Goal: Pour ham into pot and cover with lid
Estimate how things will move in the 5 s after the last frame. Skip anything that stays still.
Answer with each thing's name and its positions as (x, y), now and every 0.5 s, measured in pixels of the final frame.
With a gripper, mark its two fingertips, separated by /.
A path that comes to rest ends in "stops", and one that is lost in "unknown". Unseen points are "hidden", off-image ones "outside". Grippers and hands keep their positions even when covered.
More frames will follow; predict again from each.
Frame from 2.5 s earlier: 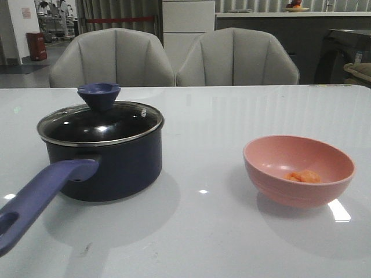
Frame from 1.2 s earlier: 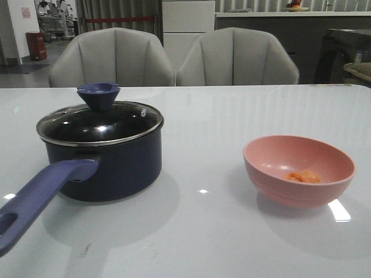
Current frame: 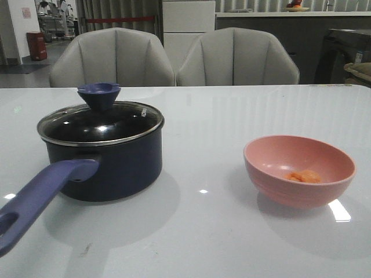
glass pot lid with blue knob: (100, 119) (100, 119) (100, 119) (100, 119) (100, 119) (100, 119) (100, 119) (100, 119) (103, 115) (100, 100) (68, 93)
robot's left gripper: outside outside outside (51, 47)/(96, 39) (93, 74)/(136, 67) (96, 94)/(141, 87) (105, 97)/(138, 92) (105, 97)/(137, 92) (109, 86)/(140, 81) (116, 83)/(146, 78) (54, 51)/(84, 45)

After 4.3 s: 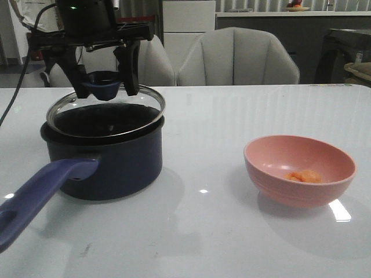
glass pot lid with blue knob: (106, 108) (91, 88) (29, 100) (3, 122) (5, 151) (7, 175) stops
robot's left gripper: (111, 83)/(141, 78) (93, 62)/(122, 56) outside/(2, 59) outside outside outside outside outside outside stops

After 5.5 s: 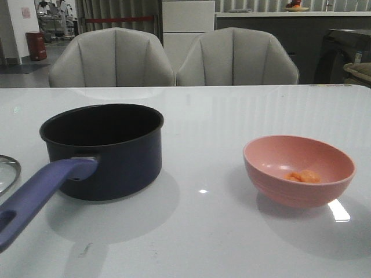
pink bowl: (299, 170) (299, 170) (299, 170) (295, 167) (238, 119) (168, 60) (98, 18) (77, 7) (92, 23) (125, 43) (209, 86)
orange ham slices: (303, 178) (303, 178) (303, 178) (299, 174) (242, 133) (172, 83) (103, 48) (87, 63) hidden hidden hidden
robot's right gripper: outside outside (332, 159)/(362, 161) (337, 170)/(351, 172) (292, 88)/(304, 86) outside outside outside outside (137, 34)/(150, 33) (258, 76)/(268, 75)

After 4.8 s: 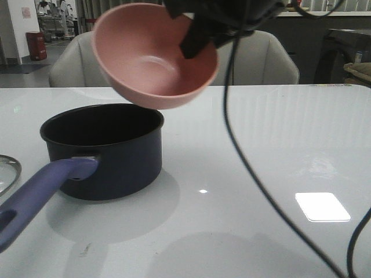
pink bowl: (155, 56) (270, 120) (273, 145) (274, 170) stops
robot's right gripper: (192, 48)/(204, 48) (304, 111)/(316, 112) (308, 161)/(323, 161) (308, 128)/(333, 129) (361, 26)/outside outside outside stops

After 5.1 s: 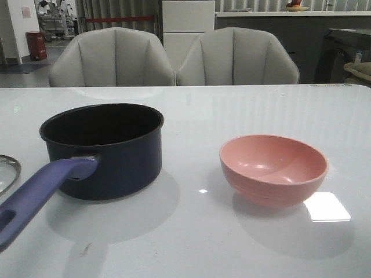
glass pot lid with blue knob: (7, 175) (8, 175) (8, 174) (8, 162) (10, 106) (31, 66) (61, 86) (90, 107) (93, 108) (96, 113) (97, 120)
robot's left gripper: outside outside outside outside outside (45, 30)/(72, 26) (86, 71)/(111, 71) (99, 76)/(124, 75) (102, 75)/(127, 74) (107, 85)/(131, 84) (108, 93)/(136, 91)

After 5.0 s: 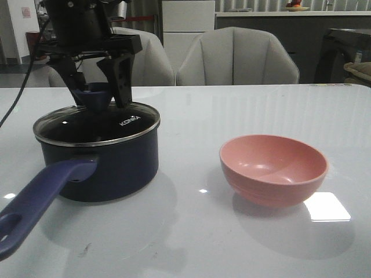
robot's left gripper: (109, 93)/(136, 91) (111, 53)/(143, 49) (67, 16)/(103, 10) outside outside outside stops

